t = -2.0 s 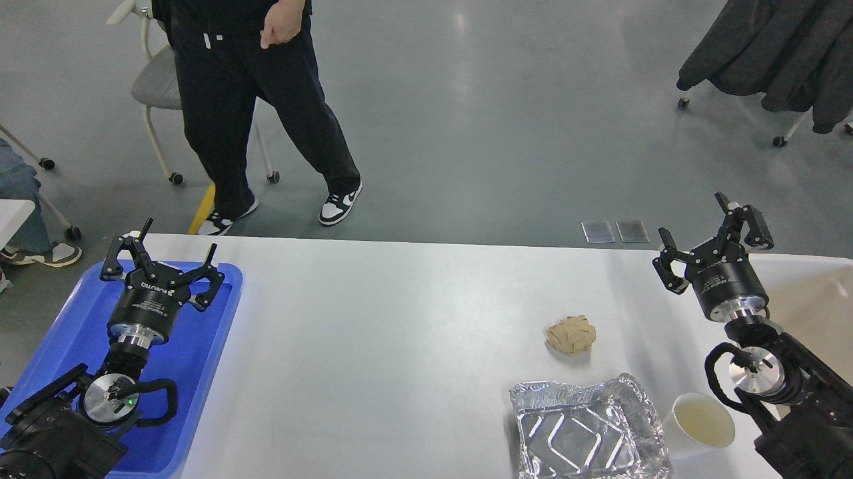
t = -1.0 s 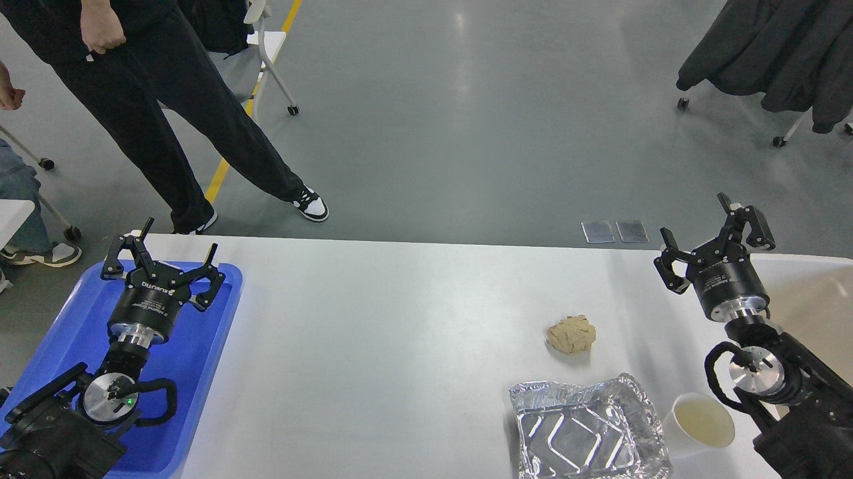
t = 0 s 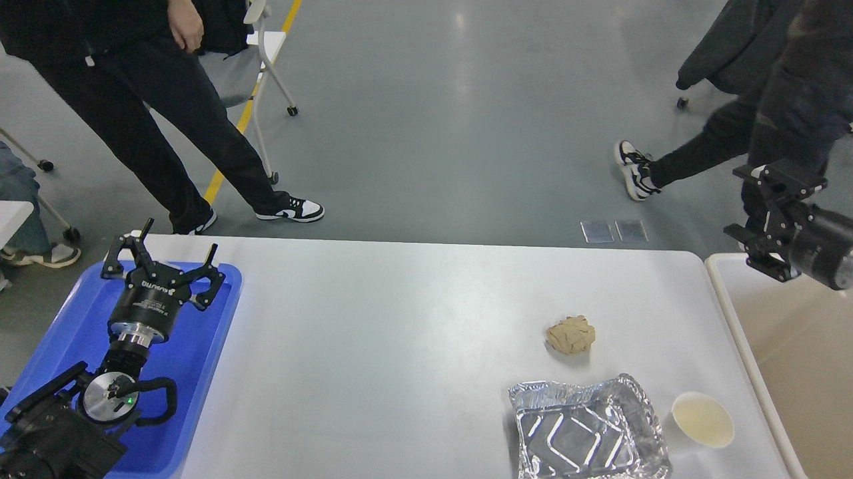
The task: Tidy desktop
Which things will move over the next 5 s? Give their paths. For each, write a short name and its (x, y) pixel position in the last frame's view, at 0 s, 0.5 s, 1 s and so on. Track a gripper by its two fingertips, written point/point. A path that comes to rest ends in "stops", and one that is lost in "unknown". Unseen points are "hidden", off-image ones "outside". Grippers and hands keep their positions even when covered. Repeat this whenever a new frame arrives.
robot's right gripper: (747, 161)/(738, 213) (729, 143)/(751, 189) (701, 197)/(757, 221) (684, 235)/(750, 233) (653, 253)/(717, 242) (629, 239)/(693, 241) (654, 223)/(721, 241) (699, 259)/(776, 263) (702, 291)/(778, 290) (698, 334)/(769, 338) (712, 346)/(780, 361)

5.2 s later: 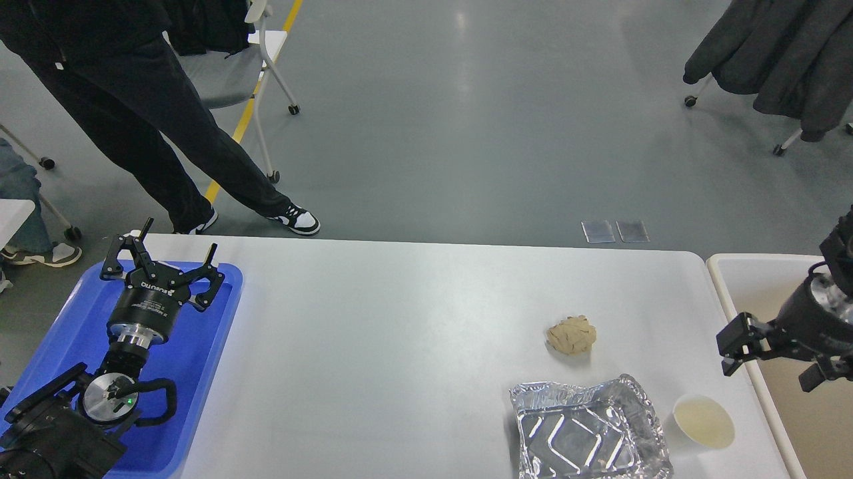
white paper cup: (698, 424) (698, 424) (698, 424) (698, 424) (698, 424) (700, 415) (703, 394) (709, 362) (726, 297) (736, 242) (776, 231)
robot's right gripper: (716, 357)/(785, 373) (706, 387)/(768, 400) (685, 387)/(746, 403) (685, 393)/(746, 410) (697, 401)/(741, 414) (720, 413)/(720, 413) (723, 414)/(723, 414) (718, 358)/(718, 358) (738, 293)/(738, 293) (747, 225)/(747, 225) (791, 210)/(791, 210)

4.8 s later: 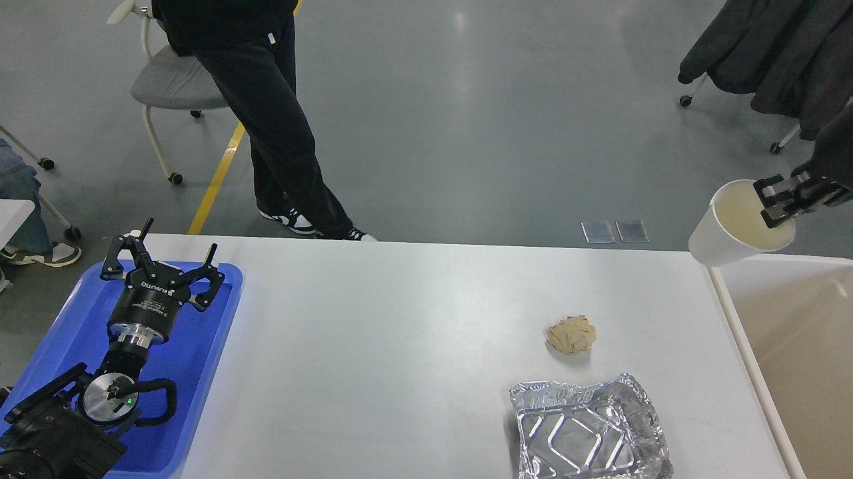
white paper cup: (740, 222) (828, 244) hidden hidden hidden hidden hidden hidden hidden hidden hidden
robot's right gripper: (755, 208)/(755, 208) outside outside outside outside outside outside outside outside outside outside

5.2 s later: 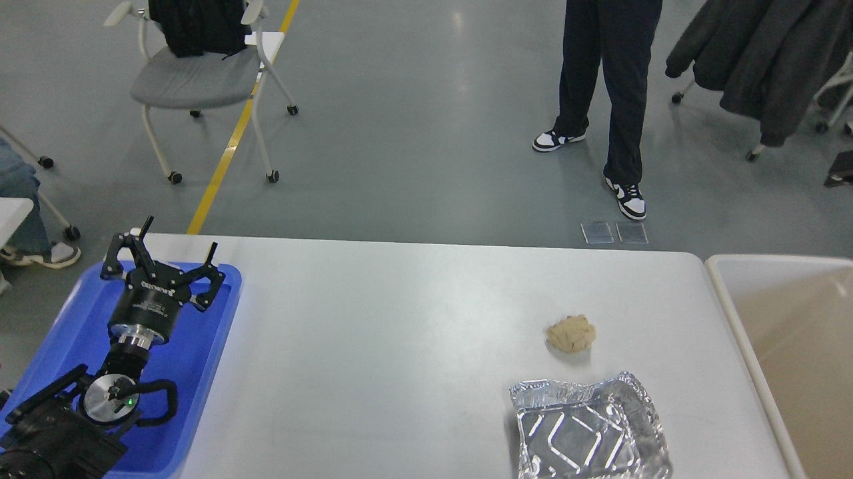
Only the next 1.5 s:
robot's right gripper: (829, 164)/outside (784, 118)/outside (723, 78)/(806, 79) (661, 115)/(732, 124)

